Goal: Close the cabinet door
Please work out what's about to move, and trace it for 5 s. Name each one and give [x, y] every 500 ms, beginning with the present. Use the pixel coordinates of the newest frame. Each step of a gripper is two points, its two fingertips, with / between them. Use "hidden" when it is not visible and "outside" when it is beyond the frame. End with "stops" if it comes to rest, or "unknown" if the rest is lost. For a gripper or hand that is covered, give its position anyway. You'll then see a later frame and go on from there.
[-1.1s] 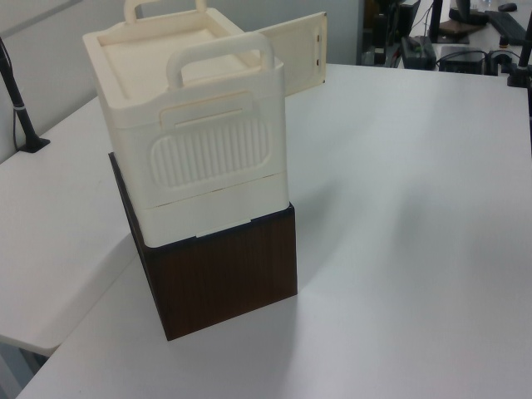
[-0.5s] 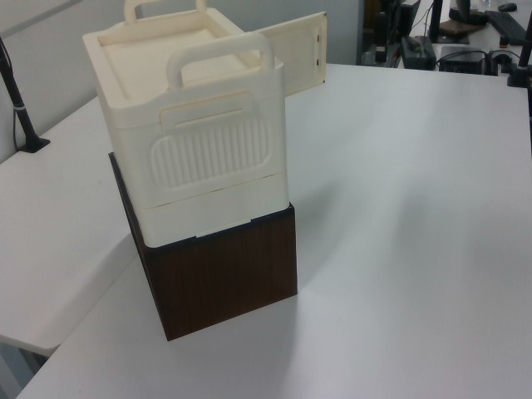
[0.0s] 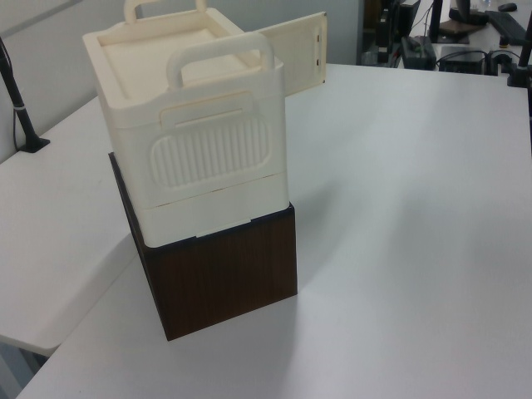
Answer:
cream cabinet door: [288, 62] [288, 62] [288, 62] [288, 62] [293, 68] [303, 84] [286, 99] [274, 103] [268, 105] stops
gripper: [388, 51]/[384, 60] [380, 48]/[380, 49] [336, 7]/[336, 7] outside [305, 15]/[305, 16] [319, 28]/[319, 28] [311, 50]/[311, 50] [277, 68]/[277, 68] [273, 64]/[273, 64] [263, 71]/[262, 71] [262, 75]/[262, 75]

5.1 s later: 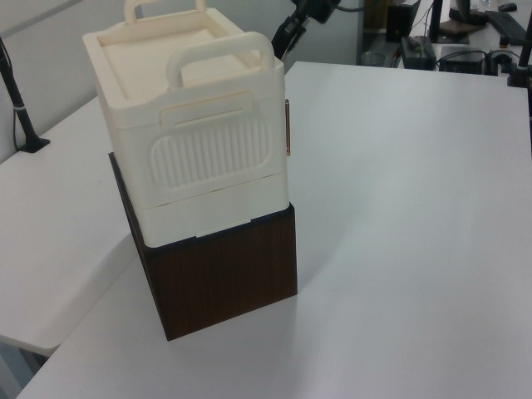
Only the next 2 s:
gripper: [262, 77]/[262, 77] [256, 71]/[256, 71] [259, 79]/[259, 79] [307, 84]/[307, 84] [367, 62]/[367, 62]

